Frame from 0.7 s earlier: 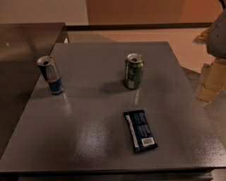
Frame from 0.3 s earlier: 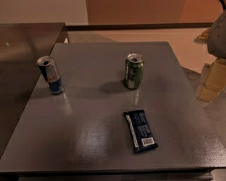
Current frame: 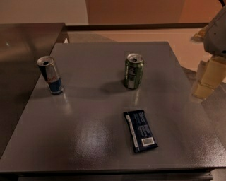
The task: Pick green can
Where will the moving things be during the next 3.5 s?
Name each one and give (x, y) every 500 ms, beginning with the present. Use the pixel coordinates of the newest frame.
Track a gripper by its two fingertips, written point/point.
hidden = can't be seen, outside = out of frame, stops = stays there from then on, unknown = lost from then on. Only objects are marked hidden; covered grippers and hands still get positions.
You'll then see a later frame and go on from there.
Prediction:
green can: (134, 71) (134, 71) (134, 71) (134, 71) (134, 71) (134, 71) (134, 71) (135, 63)
robot gripper: (195, 100)/(193, 39) (178, 88)/(183, 34) (161, 80)/(171, 33) (149, 80)/(161, 37) (138, 81)/(150, 42) (132, 81)/(140, 48) (128, 76)/(132, 59) (130, 68)/(134, 52)

